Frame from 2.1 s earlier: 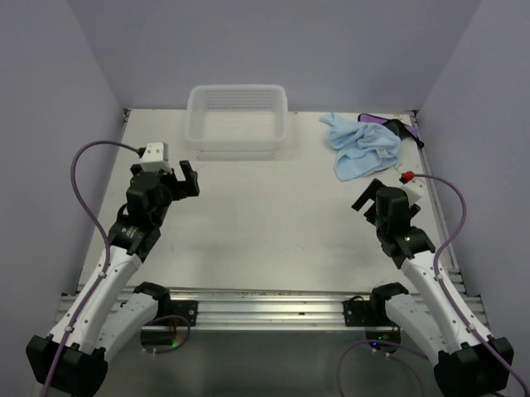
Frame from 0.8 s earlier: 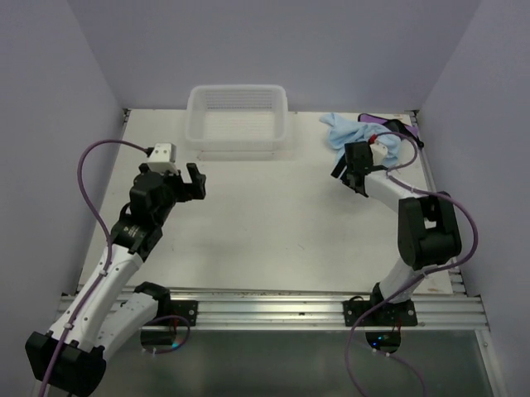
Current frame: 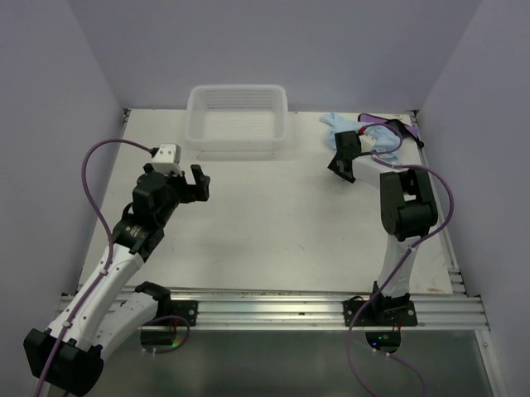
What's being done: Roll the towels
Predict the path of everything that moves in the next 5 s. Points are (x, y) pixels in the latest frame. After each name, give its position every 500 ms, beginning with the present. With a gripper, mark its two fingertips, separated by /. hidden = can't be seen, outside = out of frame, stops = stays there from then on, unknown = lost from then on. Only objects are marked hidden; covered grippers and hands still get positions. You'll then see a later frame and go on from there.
light blue towel: (362, 146) (361, 146) (340, 161) (329, 165) (313, 188) stops
purple and dark grey towel: (386, 132) (385, 134) (374, 150) stops
robot's left gripper: (179, 176)/(208, 178) (179, 176)/(208, 178) (176, 175)/(206, 176) (172, 174)/(203, 174) (159, 173)/(191, 170) (180, 175)/(209, 177) (251, 213)/(270, 232) (252, 239)/(265, 257) (260, 247)/(270, 263) (257, 256)/(262, 262) (260, 255)/(260, 255)
robot's right gripper: (337, 169)/(348, 176) (344, 171)/(344, 171) (340, 153)/(341, 154) (320, 126)/(321, 126) (248, 227)/(258, 224) (291, 201)/(308, 199) (339, 220)/(354, 225) (341, 221)/(356, 227) stops

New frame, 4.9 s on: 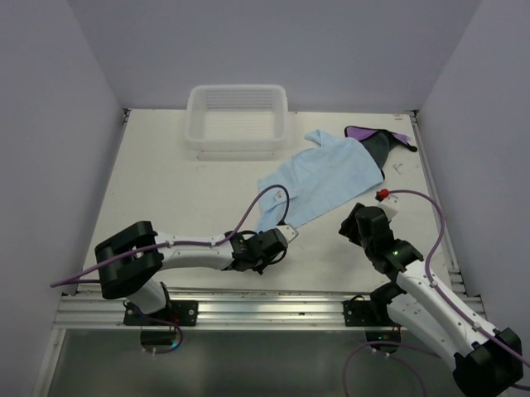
light blue towel: (313, 188) (316, 177) (259, 201) (247, 205) (245, 205) (244, 204) (243, 204) (233, 206) stops
robot's left gripper: (261, 259)/(261, 259) (241, 209)/(241, 209) (176, 200)/(176, 200) (161, 197)/(161, 197) (158, 196)/(158, 196) (157, 196)/(157, 196) (158, 193)/(158, 193) (155, 188)/(155, 188) (155, 192)/(155, 192) stops
robot's right gripper: (343, 223)/(358, 230) (345, 223)/(357, 229) (345, 224)/(356, 229) (329, 224)/(338, 227) (316, 224)/(325, 226) (316, 214)/(323, 216) (326, 205)/(326, 205) (300, 209)/(306, 204) (313, 220)/(321, 216) (301, 226)/(312, 221) (304, 233)/(313, 228)

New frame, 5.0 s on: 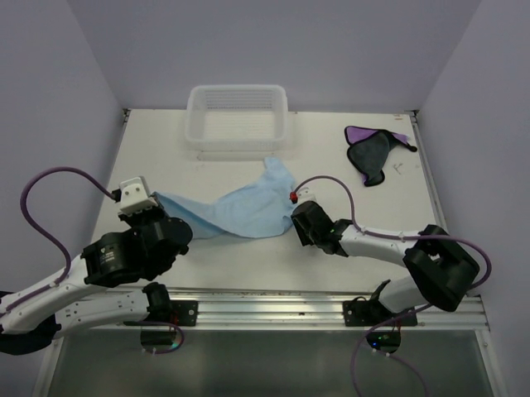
light blue towel: (232, 208) (238, 210) (246, 209) (253, 191) (257, 169) (257, 190) (257, 212) (257, 223) (258, 204) (253, 193) (253, 183)
robot's left gripper: (153, 194)/(153, 194) (158, 193)/(158, 193) (183, 176)/(183, 176) (170, 120)/(170, 120) (140, 136)/(140, 136) (135, 173)/(135, 173) (121, 190)/(121, 190) (134, 184)/(134, 184) (151, 164)/(151, 164) (146, 157)/(146, 157) (130, 155)/(130, 155)
robot's right gripper: (303, 233)/(313, 228) (310, 225)/(310, 225) (322, 191)/(322, 191) (357, 152)/(357, 152) (397, 136)/(397, 136) (400, 169)/(400, 169) (410, 190)/(410, 190) (386, 189)/(386, 189) (383, 163)/(383, 163) (373, 156)/(373, 156) (390, 158)/(390, 158)

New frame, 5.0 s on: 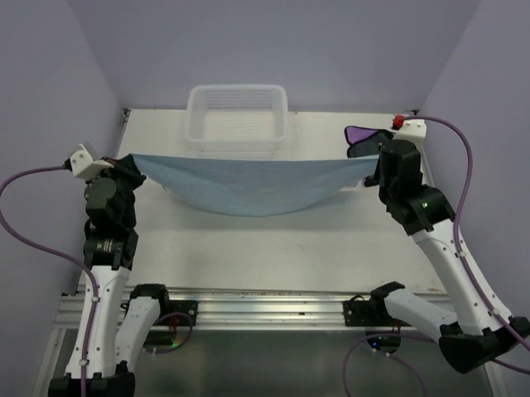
light blue towel: (253, 182) (262, 205) (252, 215) (254, 192) (257, 201) stops
robot's left gripper: (129, 156)/(129, 156) (117, 169)/(117, 169) (138, 168)/(138, 168) (145, 161)/(145, 161) (151, 187)/(151, 187) (153, 198)/(153, 198) (154, 204)/(154, 204) (149, 205)/(155, 200) (147, 209)/(156, 201) (155, 185)/(164, 178) (147, 148)/(164, 141)
robot's right gripper: (391, 161)/(391, 161) (405, 175)/(405, 175) (377, 173)/(377, 173) (366, 162)/(366, 162) (367, 182)/(367, 182) (366, 196)/(366, 196) (364, 201)/(364, 201) (363, 205)/(367, 205) (364, 204)/(374, 205) (358, 203)/(372, 208) (358, 205)/(371, 213)

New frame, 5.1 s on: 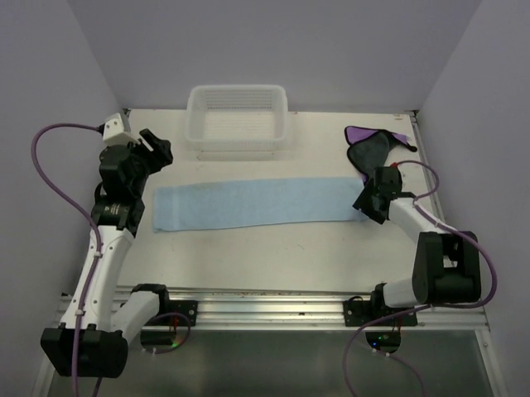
light blue towel: (258, 203) (258, 203) (260, 203) (269, 206) (285, 210) (284, 212) (275, 211) (269, 210) (262, 208) (254, 208) (248, 208)
robot's left gripper: (148, 149)/(168, 142) (150, 169)/(173, 163) (148, 171)/(172, 166) (148, 171)/(172, 165) (149, 171)/(177, 166) (154, 171)/(184, 167) (156, 172)/(187, 168) (159, 172)/(190, 169) stops
robot's right gripper: (357, 207)/(370, 215) (356, 212)/(366, 218) (362, 213)/(362, 213) (379, 215)/(379, 215) (399, 225)/(399, 225) (385, 205)/(385, 205) (359, 196)/(359, 196) (333, 174)/(333, 174) (297, 166)/(297, 166) (264, 168)/(264, 168) (240, 174)/(240, 174)

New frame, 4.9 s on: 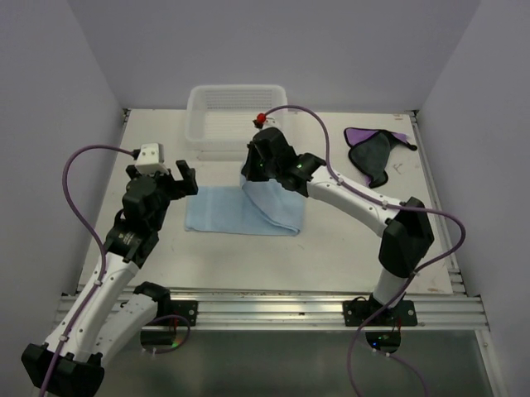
light blue towel: (249, 208) (245, 209) (240, 209) (239, 209) (238, 210) (235, 211) stops
robot's left gripper: (162, 172)/(193, 170) (162, 172)/(193, 170) (162, 172)/(193, 170) (162, 172)/(194, 170) (161, 174)/(193, 171) (156, 178)/(188, 174) (152, 180)/(184, 175) (152, 180)/(184, 174) (154, 180)/(186, 175) stops
robot's right gripper: (245, 171)/(245, 171) (231, 180)/(231, 180) (216, 176)/(216, 176) (210, 192)/(210, 192) (198, 196)/(198, 196) (192, 200)/(193, 199) (186, 207)/(195, 204) (211, 214)/(221, 213) (205, 194)/(215, 194) (202, 194)/(212, 194) (188, 190)/(198, 191)

